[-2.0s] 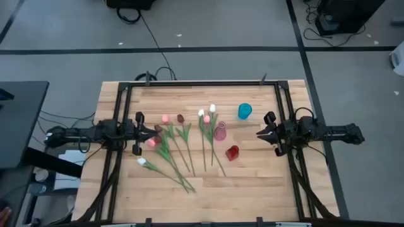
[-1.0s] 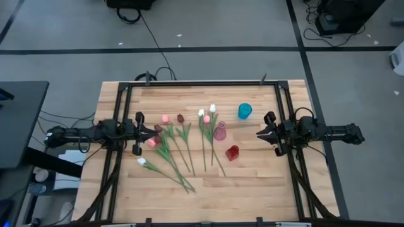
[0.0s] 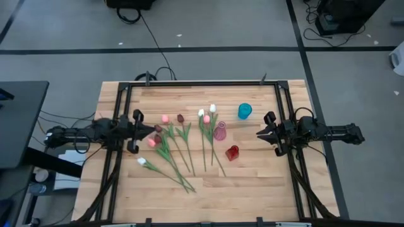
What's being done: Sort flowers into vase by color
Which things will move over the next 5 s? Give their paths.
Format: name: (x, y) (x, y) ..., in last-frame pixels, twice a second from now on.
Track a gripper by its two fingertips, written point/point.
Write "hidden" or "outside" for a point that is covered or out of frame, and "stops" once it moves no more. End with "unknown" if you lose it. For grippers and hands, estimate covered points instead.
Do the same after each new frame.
robot's left gripper: (154, 129)/(154, 130) (150, 125)/(150, 126) (146, 127)/(146, 128) (155, 118)/(155, 123) (163, 118)/(162, 125) (163, 115)/(164, 122) (164, 120)/(166, 127) (158, 110)/(163, 116) stops
robot's right gripper: (257, 136)/(256, 133) (267, 125)/(266, 122) (266, 110)/(267, 107) (231, 119)/(231, 116) (204, 131)/(206, 121) (188, 132)/(190, 124) (181, 136)/(184, 129) (183, 135)/(185, 129) (184, 133)/(185, 129) (187, 133)/(187, 132) (185, 131)/(185, 130)

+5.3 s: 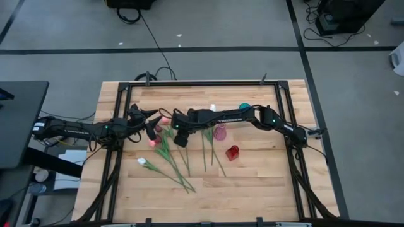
dark red tulip: (185, 139) (185, 139) (192, 136) (188, 130) (184, 114) (186, 107) (197, 106) (213, 108) (229, 107) (231, 106) (221, 113)
robot's left gripper: (158, 110)/(163, 116) (158, 110)/(163, 116) (158, 110)/(163, 116) (159, 111)/(163, 117) (165, 121)/(166, 128) (163, 121)/(164, 129) (163, 119)/(164, 126) (161, 113)/(163, 120) stops
robot's right gripper: (180, 131)/(183, 126) (182, 130)/(185, 125) (184, 128)/(184, 127) (175, 122)/(175, 122) (173, 102)/(173, 102) (176, 100)/(176, 99) (193, 101)/(193, 100) (213, 104)/(213, 104) (232, 102)/(233, 101) (232, 101)/(232, 101) (220, 111)/(222, 106)

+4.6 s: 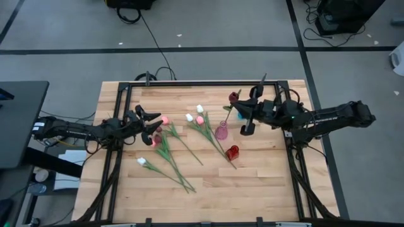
dark red tulip: (231, 106) (222, 113) stops
red glass vase: (232, 153) (232, 153) (232, 153) (232, 153) (232, 153) (232, 153) (232, 153) (232, 153) (232, 153) (233, 152) (237, 144)
robot's right gripper: (230, 102)/(231, 101) (222, 112)/(224, 106) (227, 113)/(230, 106) (234, 120)/(238, 114) (225, 133)/(228, 127) (224, 134)/(228, 128) (210, 155)/(212, 148) (208, 153)/(211, 148) (215, 152)/(219, 147) (216, 150)/(218, 147) (216, 148)/(216, 147)

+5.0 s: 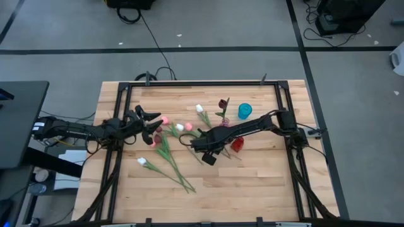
pink tulip: (209, 139) (195, 135) (205, 131) (220, 125) (235, 120) (240, 117) (238, 116) (238, 116) (239, 115) (237, 106) (232, 97)
red glass vase: (237, 144) (237, 144) hidden hidden (237, 144) (237, 144) (237, 144) (237, 144) (237, 141) (236, 132) (233, 124)
robot's right gripper: (216, 148)/(216, 147) (203, 147)/(203, 146) (212, 139)/(213, 138) (232, 131)/(232, 131) (239, 128)/(239, 128) (239, 135)/(240, 132) (240, 144)/(242, 138) (236, 147)/(240, 135) (235, 140)/(239, 134) (236, 131)/(240, 125) (229, 122)/(233, 116)

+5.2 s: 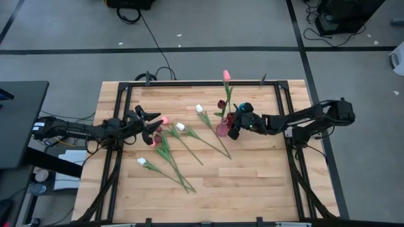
pink tulip: (229, 94) (227, 84) stops
white tulip: (211, 127) (211, 127) (211, 127) (211, 127) (210, 128) (207, 130) (204, 131) (198, 129) (188, 123) (183, 121) (183, 121)
red glass vase: (232, 120) (229, 112) stops
robot's left gripper: (161, 114)/(163, 121) (161, 114)/(163, 121) (161, 114)/(163, 121) (161, 114)/(163, 121) (160, 112)/(163, 118) (160, 112)/(163, 118) (160, 112)/(163, 118) (160, 112)/(163, 118) (162, 116)/(164, 122) (181, 123)/(181, 131) (204, 126)/(203, 134)
robot's right gripper: (226, 120)/(229, 114) (224, 111)/(228, 105) (223, 111)/(228, 103) (228, 111)/(234, 103) (227, 138)/(230, 129) (221, 149)/(226, 142) (223, 148)/(225, 144) (223, 148)/(223, 148) (214, 136)/(214, 136) (203, 134)/(203, 134) (202, 133)/(202, 133)

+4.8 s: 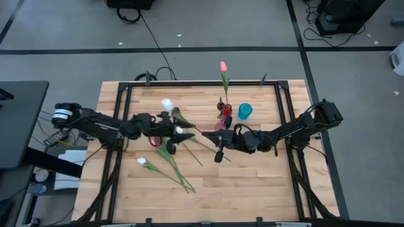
white tulip: (183, 119) (184, 123) (186, 120) (194, 122) (201, 125) (199, 127) (224, 124) (239, 102) (249, 87) (249, 85) (248, 91)
robot's left gripper: (197, 126)/(196, 134) (206, 126)/(206, 133) (206, 132)/(206, 133) (206, 137)/(206, 137) (205, 138)/(205, 138) (206, 132)/(206, 136) (201, 132)/(200, 139) (199, 133)/(198, 140) (196, 128)/(197, 135) (187, 123)/(187, 130) (181, 124)/(182, 131)
robot's right gripper: (202, 134)/(202, 133) (203, 134)/(203, 133) (203, 137)/(205, 133) (207, 139)/(210, 131) (198, 131)/(201, 123) (199, 129)/(199, 128) (224, 125)/(225, 124) (240, 102)/(241, 101) (246, 91)/(246, 91) (246, 89)/(247, 88) (243, 95)/(244, 94)

